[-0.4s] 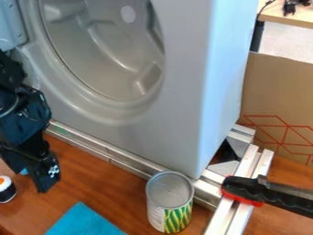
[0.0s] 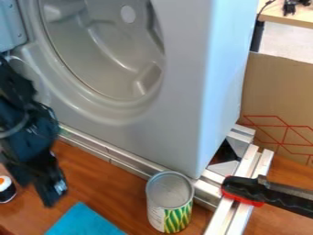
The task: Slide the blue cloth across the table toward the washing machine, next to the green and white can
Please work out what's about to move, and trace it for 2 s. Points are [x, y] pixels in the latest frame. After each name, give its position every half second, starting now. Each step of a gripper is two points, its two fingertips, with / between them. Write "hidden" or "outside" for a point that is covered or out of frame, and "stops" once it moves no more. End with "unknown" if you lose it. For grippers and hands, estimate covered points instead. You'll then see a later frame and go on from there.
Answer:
blue cloth: [81, 233] [81, 233] [81, 233] [84, 220] [88, 206]
black robot gripper: [23, 185]/[49, 205] [61, 220]/[84, 230] [76, 233]/[96, 233] [81, 219]/[100, 225] [86, 203]/[103, 216]

